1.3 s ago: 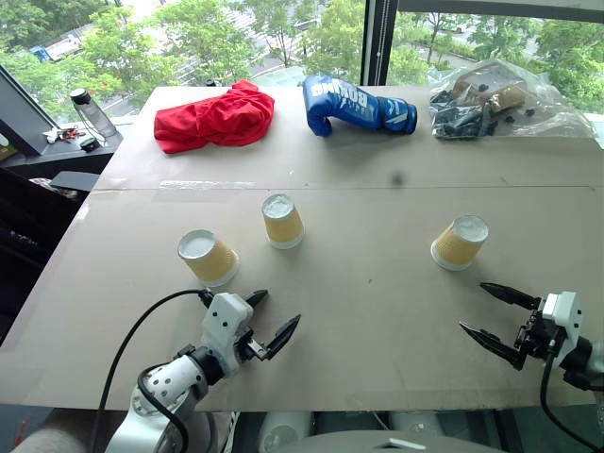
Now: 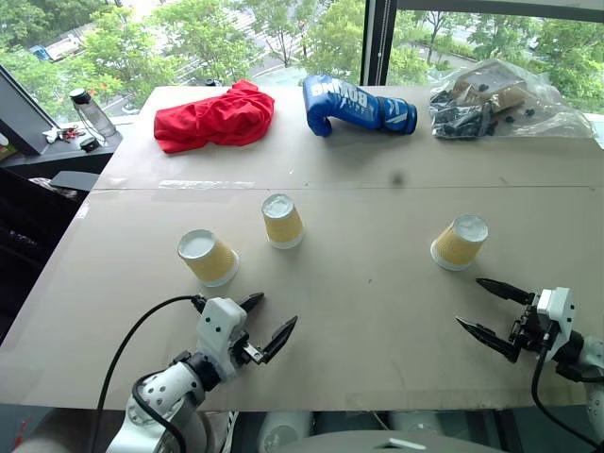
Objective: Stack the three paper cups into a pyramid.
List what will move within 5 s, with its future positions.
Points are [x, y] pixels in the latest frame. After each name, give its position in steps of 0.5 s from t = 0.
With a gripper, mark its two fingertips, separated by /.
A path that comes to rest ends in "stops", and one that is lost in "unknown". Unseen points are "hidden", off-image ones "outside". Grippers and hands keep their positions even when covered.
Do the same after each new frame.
yellow paper cup: [283, 222] [283, 222] [283, 222] [286, 218] [329, 215] [370, 213] stops
yellow paper cup: [460, 243] [460, 243] [460, 243] [460, 243] [460, 243] [460, 243] [460, 243] [460, 243] [457, 239] [444, 232] [425, 224]
left gripper: [263, 293]/[297, 316] [255, 232]/[295, 249] [260, 202]/[301, 213] [269, 203]/[303, 209] [315, 200]/[344, 208] [358, 191]/[388, 207] [357, 193]/[384, 225] [356, 215]/[375, 258] [348, 220]/[369, 262] [328, 216]/[355, 253] [301, 213]/[335, 243]
right gripper: [476, 279]/[456, 317] [458, 260]/[440, 305] [456, 248]/[435, 292] [462, 245]/[438, 287] [469, 242]/[441, 282] [477, 241]/[446, 276] [494, 235]/[456, 264] [496, 226]/[455, 247] [482, 222]/[448, 237] [467, 216]/[438, 232] [451, 207]/[423, 230]

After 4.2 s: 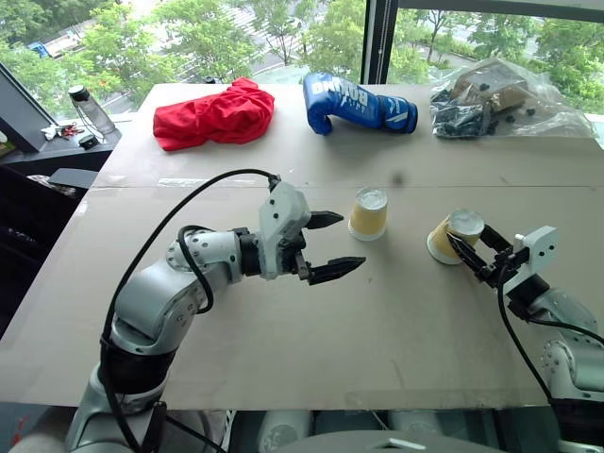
yellow paper cup: [455, 237] [436, 229] [418, 220] [407, 215] stops
yellow paper cup: hidden hidden hidden hidden hidden hidden [211, 247] [335, 149] [400, 170] [395, 172] [391, 174]
left gripper: [343, 218]/[366, 259] [317, 215]/[347, 249] [291, 211]/[328, 240] [251, 210]/[296, 227] [224, 220]/[268, 230] [197, 231]/[239, 233] [183, 233]/[224, 231] [318, 119]/[351, 140] [394, 138]/[422, 164] [390, 115]/[422, 147] [386, 93]/[423, 129]
right gripper: [477, 221]/[446, 233] [461, 212]/[432, 231] [445, 203]/[417, 229] [441, 202]/[418, 237] [440, 220]/[424, 262] [439, 237]/[431, 288] [438, 242]/[431, 296] [481, 212]/[455, 249] [491, 222]/[457, 255] stops

